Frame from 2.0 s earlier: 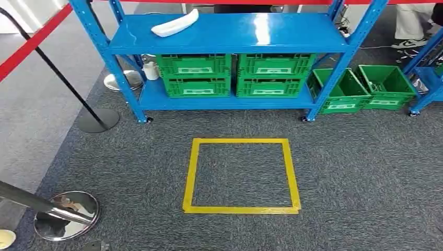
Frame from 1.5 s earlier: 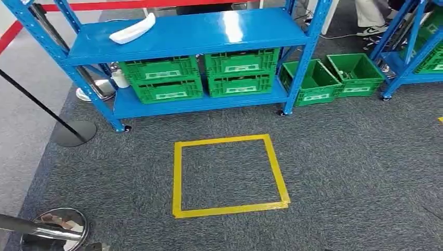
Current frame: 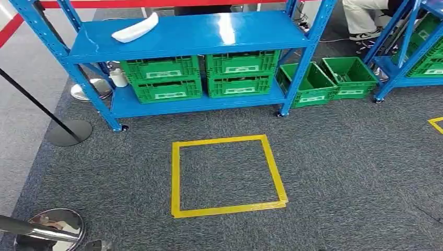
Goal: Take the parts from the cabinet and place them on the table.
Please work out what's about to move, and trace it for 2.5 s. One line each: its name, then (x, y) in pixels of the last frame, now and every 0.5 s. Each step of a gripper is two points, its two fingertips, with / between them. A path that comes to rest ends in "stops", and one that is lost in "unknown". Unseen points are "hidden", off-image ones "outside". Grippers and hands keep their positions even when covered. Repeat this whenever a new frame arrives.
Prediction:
left gripper: (103, 243)/(183, 250) (102, 244)/(183, 250) (100, 246)/(181, 250) (96, 250)/(179, 250) outside outside

